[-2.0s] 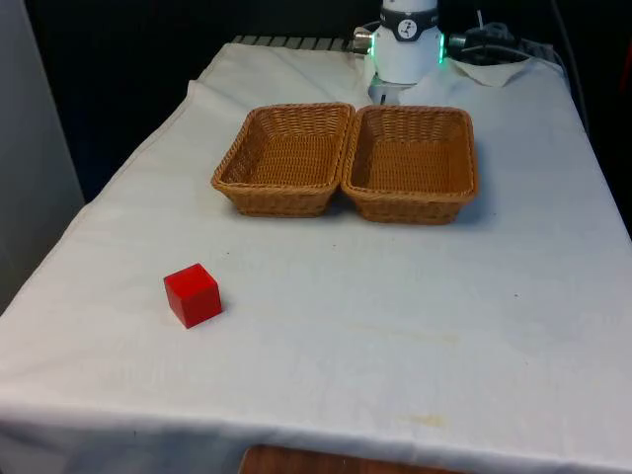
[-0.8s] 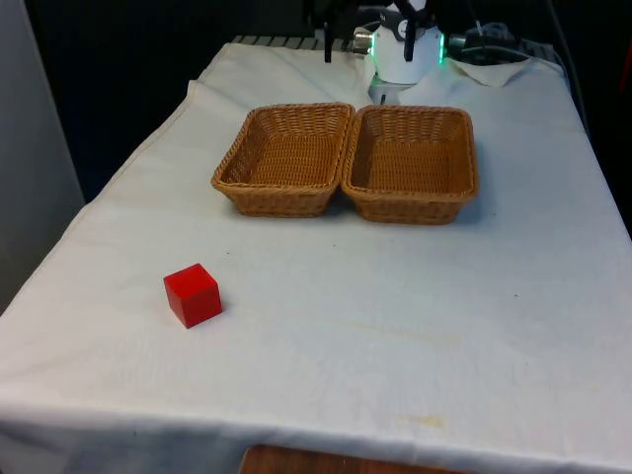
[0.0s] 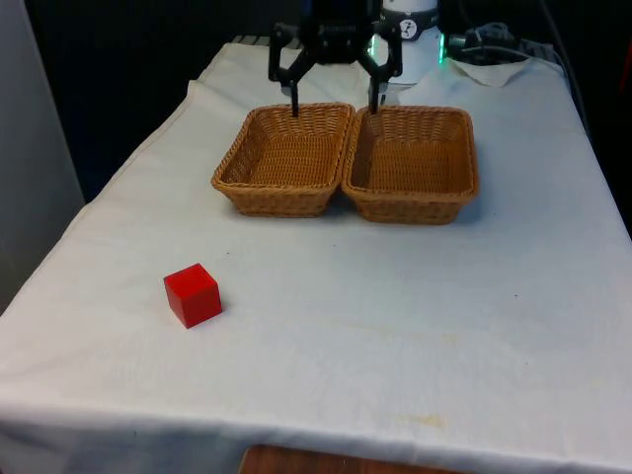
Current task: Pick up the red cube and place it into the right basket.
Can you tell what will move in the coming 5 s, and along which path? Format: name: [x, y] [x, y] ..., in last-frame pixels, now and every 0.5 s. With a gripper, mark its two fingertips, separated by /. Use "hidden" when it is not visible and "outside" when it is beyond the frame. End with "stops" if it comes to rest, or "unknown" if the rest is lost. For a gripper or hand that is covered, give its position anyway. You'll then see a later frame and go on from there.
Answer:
black two-finger gripper: [295, 116]/[373, 113] [259, 146]/[336, 140] [240, 177]/[317, 171] [223, 203]/[300, 195] [202, 224]/[280, 213] [191, 245]/[268, 233] [189, 264]/[264, 250] [187, 283]/[260, 267] [160, 273]/[234, 255] [159, 278]/[231, 258] [164, 293]/[233, 270]

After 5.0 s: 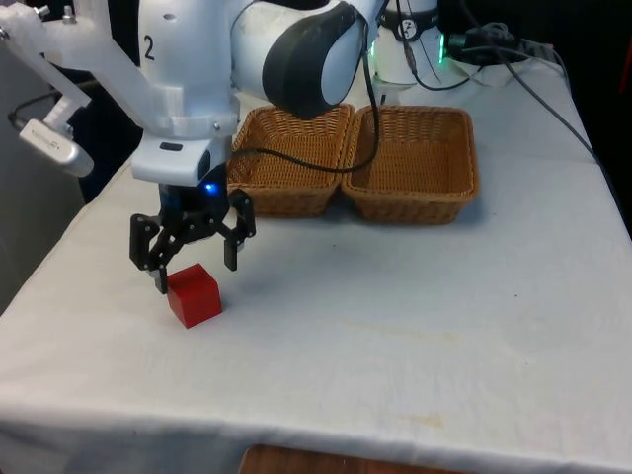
red cube: [193, 295] [193, 295] [193, 295] [195, 294] [204, 286] [194, 268] [188, 240] [180, 209] [174, 181] [169, 159] [165, 136]
black two-finger gripper: [164, 293]/[233, 270] [159, 292]/[227, 269] [167, 298]/[235, 273] [176, 307]/[237, 284] [186, 310]/[226, 292] [174, 292]/[218, 275] [166, 264]/[214, 250] [157, 232]/[209, 222] [149, 204]/[204, 197] [144, 181]/[201, 176] [139, 158]/[197, 155]

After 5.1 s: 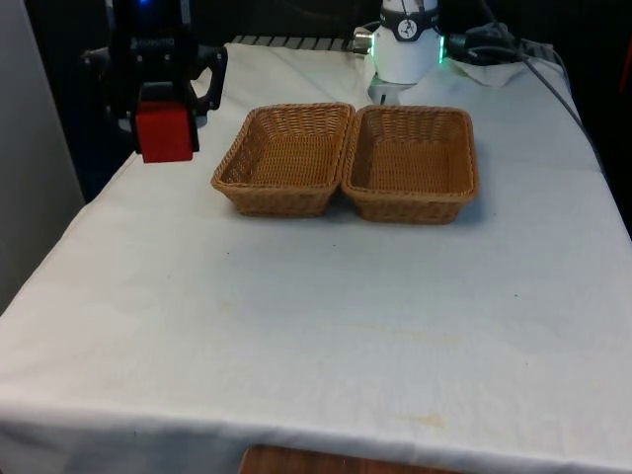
red cube: [164, 131] [168, 126] [175, 122] [182, 116] [195, 109] [208, 107] [212, 104] [231, 100] [254, 105] [267, 112] [278, 127]
black two-finger gripper: [138, 153]/[196, 151] [144, 147]/[201, 145] [151, 143]/[208, 142] [159, 136]/[215, 135] [173, 130]/[227, 129] [186, 126]/[239, 127] [189, 123]/[241, 125] [207, 119]/[261, 122] [230, 124]/[284, 127] [244, 131]/[296, 134] [255, 147]/[307, 148]

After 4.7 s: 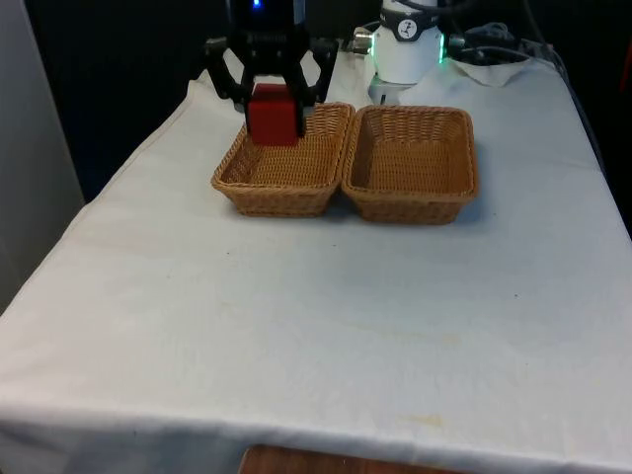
red cube: [273, 115] [282, 135] [286, 141] [291, 150] [293, 157] [292, 159] [284, 151] [277, 135] [276, 121] [279, 107] [287, 97]
black two-finger gripper: [249, 134]/[301, 136] [260, 156]/[310, 156] [264, 161]/[315, 162] [269, 170]/[319, 170] [271, 176]/[320, 177] [270, 178]/[318, 180] [260, 168]/[309, 172] [253, 152]/[302, 156] [252, 138]/[303, 142] [255, 125]/[306, 128] [263, 116]/[315, 117]

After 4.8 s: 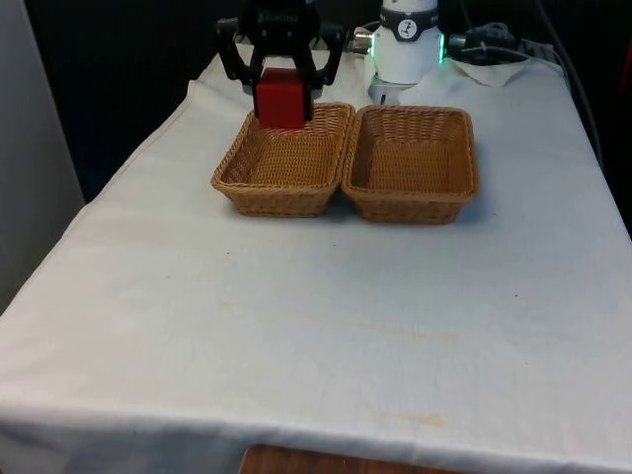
red cube: [280, 99] [296, 94] [312, 89] [328, 84] [337, 89] [335, 103] [334, 119] [336, 121] [328, 115] [319, 117] [311, 121]
black two-finger gripper: [257, 118]/[308, 119] [273, 113]/[325, 113] [290, 109]/[341, 106] [306, 105]/[357, 100] [315, 110]/[365, 104] [315, 124]/[363, 119] [314, 137]/[360, 134] [317, 140]/[361, 135] [310, 133]/[354, 128] [302, 134]/[343, 130] [294, 137]/[333, 134]

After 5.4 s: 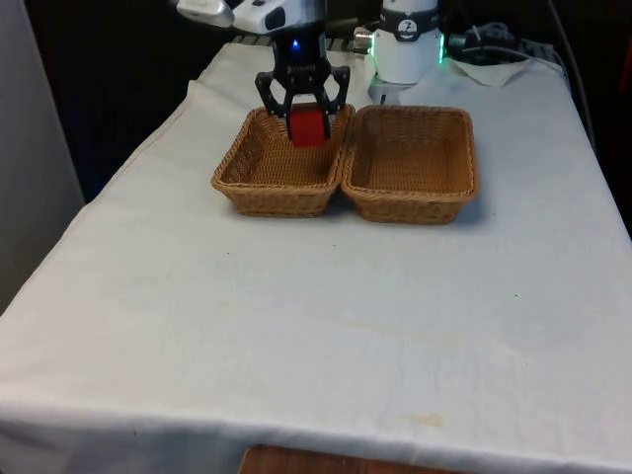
red cube: [307, 125] [292, 132] [292, 137] [291, 150] stops
black two-finger gripper: [290, 139]/[328, 137] [275, 144]/[311, 145] [275, 148]/[311, 150] [270, 144]/[317, 146] [268, 137]/[325, 140] [285, 123]/[345, 122] [311, 112]/[376, 109] [333, 105]/[401, 100] [342, 105]/[412, 102] [341, 108]/[412, 109] [341, 111]/[412, 114]

